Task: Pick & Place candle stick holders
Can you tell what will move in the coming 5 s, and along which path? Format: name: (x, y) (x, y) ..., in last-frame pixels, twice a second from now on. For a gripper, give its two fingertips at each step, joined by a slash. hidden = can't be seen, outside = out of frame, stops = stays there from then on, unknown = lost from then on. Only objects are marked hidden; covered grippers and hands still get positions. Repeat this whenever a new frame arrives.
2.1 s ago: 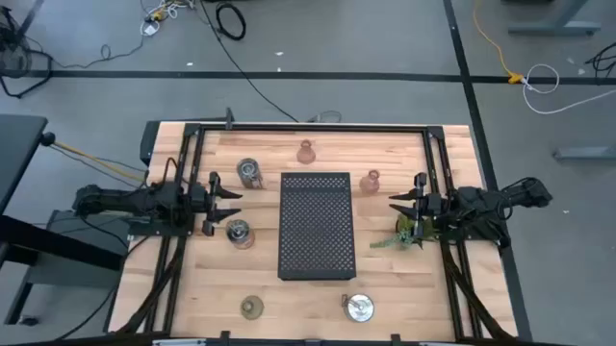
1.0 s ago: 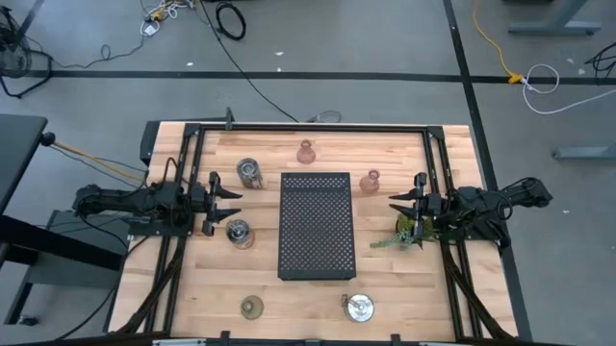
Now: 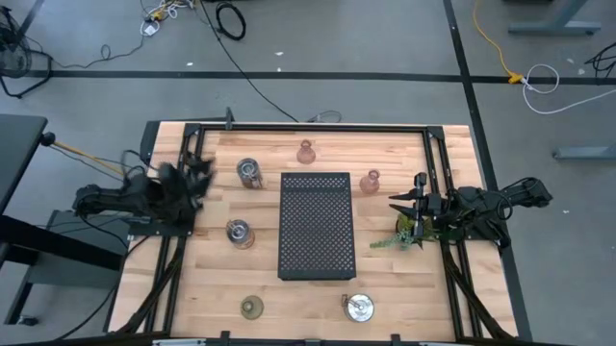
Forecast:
clear glass candle holder with dark base: (250, 174) (250, 174) (250, 174) (250, 174) (253, 172) (266, 163) (279, 154) (289, 167) (297, 195) stops
robot's left gripper: (213, 156)/(214, 167) (185, 128)/(185, 133) (217, 141)/(225, 141) (231, 165)/(241, 165) (237, 166)/(244, 167) (237, 164)/(238, 164) (255, 137)/(255, 138) (287, 166)/(287, 166) (287, 177)/(287, 177) (286, 169)/(286, 169) (291, 172)/(291, 172)
robot's right gripper: (389, 204)/(389, 198) (389, 204)/(389, 198) (390, 203)/(390, 196) (407, 185)/(407, 178) (410, 183)/(410, 177) (410, 176)/(411, 170) (422, 160)/(423, 156) (425, 154)/(426, 150) stops

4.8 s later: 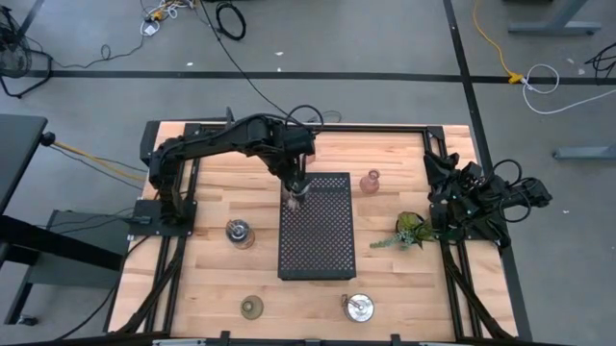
robot's left gripper: (290, 173)/(290, 173) (290, 173)/(291, 175) (291, 172)/(293, 173) (271, 185)/(273, 186) (228, 232)/(230, 234) (214, 227)/(221, 231) (220, 231)/(230, 236) (237, 232)/(248, 234) (237, 234)/(247, 236) (227, 230)/(237, 232) (224, 232)/(233, 233)

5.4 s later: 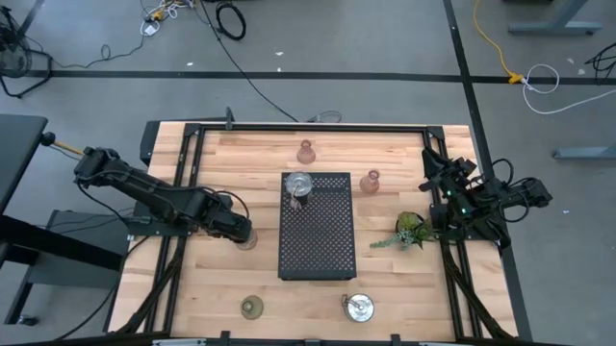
clear glass candle holder with copper base: (243, 235) (237, 236) (250, 223) (278, 218) (294, 214) (297, 219) stops
robot's left gripper: (229, 234)/(231, 234) (227, 232)/(227, 232) (235, 215)/(235, 215) (270, 205)/(270, 205) (284, 201)/(284, 201) (289, 206)/(289, 206) (290, 205)/(291, 207) (294, 191)/(296, 193) (285, 121)/(287, 123) (307, 121)/(308, 122) (297, 121)/(302, 126)
robot's right gripper: (423, 149)/(426, 148) (423, 149)/(426, 147) (423, 149)/(426, 147) (423, 149)/(426, 147) (423, 149)/(426, 147) (422, 149)/(426, 147) (423, 149)/(426, 147) (422, 150)/(426, 148) (419, 160)/(419, 156) (411, 165)/(412, 161) (415, 156)/(417, 153)

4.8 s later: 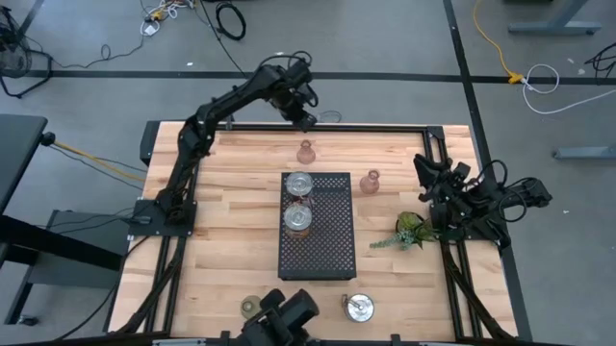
pink glass candlestick holder: (306, 153) (306, 153) (306, 153) (306, 153) (307, 152) (311, 145) (314, 139) (320, 137) (325, 141) stops
robot's left gripper: (301, 123)/(305, 127) (298, 126)/(304, 131) (301, 138)/(306, 143) (303, 141)/(308, 146) (306, 144)/(306, 144) (306, 141)/(306, 141) (308, 132)/(309, 132) (317, 129)/(318, 130) (319, 131)/(319, 132) stops
robot's right gripper: (414, 158)/(416, 155) (416, 155)/(418, 153) (416, 155)/(419, 152) (417, 154)/(420, 151) (417, 154)/(420, 151) (410, 160)/(412, 157) (405, 162)/(407, 159) (384, 152)/(387, 148) (339, 152)/(342, 145) (325, 150)/(334, 131) (319, 143)/(327, 127)

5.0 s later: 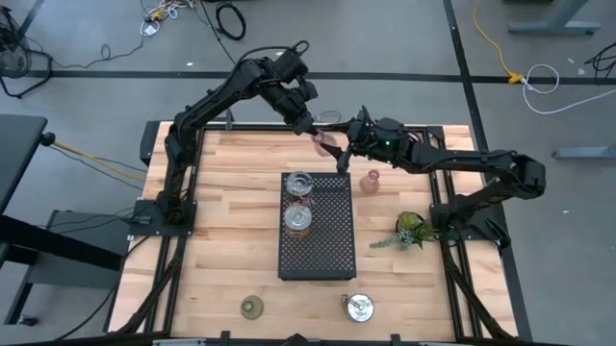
pink glass candlestick holder: (324, 143) (323, 143) (326, 145) (334, 151) (337, 166) (339, 177) (338, 181) (335, 185) stops
robot's left gripper: (316, 134)/(317, 134) (317, 134)/(317, 134) (317, 130)/(318, 131) (291, 92)/(293, 95) (273, 78)/(275, 82) stops
robot's right gripper: (319, 143)/(327, 127) (309, 144)/(314, 132) (310, 141)/(313, 135) (324, 151)/(326, 145) (324, 164)/(328, 158) (330, 173)/(335, 168) (324, 175)/(328, 170) (322, 180)/(329, 172) (318, 182)/(327, 171) (324, 175)/(331, 164) (367, 171)/(376, 164)

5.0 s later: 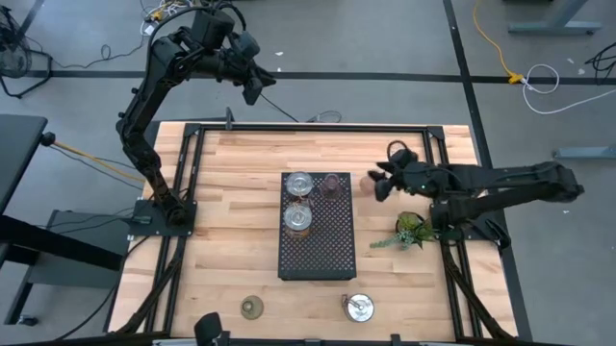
pink glass candlestick holder: (370, 183) (370, 183) (370, 183) (370, 183) (370, 182) (371, 181) (372, 179) (376, 178) (380, 176) (371, 186) (353, 204)
robot's left gripper: (273, 78)/(275, 82) (278, 67)/(280, 71) stops
robot's right gripper: (367, 171)/(376, 164) (378, 170)/(385, 166) (369, 170)/(375, 167) (369, 172)/(376, 169) (370, 170)/(376, 167) (377, 166)/(385, 163) (377, 169)/(384, 166) (376, 171)/(380, 170) (379, 174)/(380, 174) (384, 168)/(384, 168) (371, 190)/(372, 190)

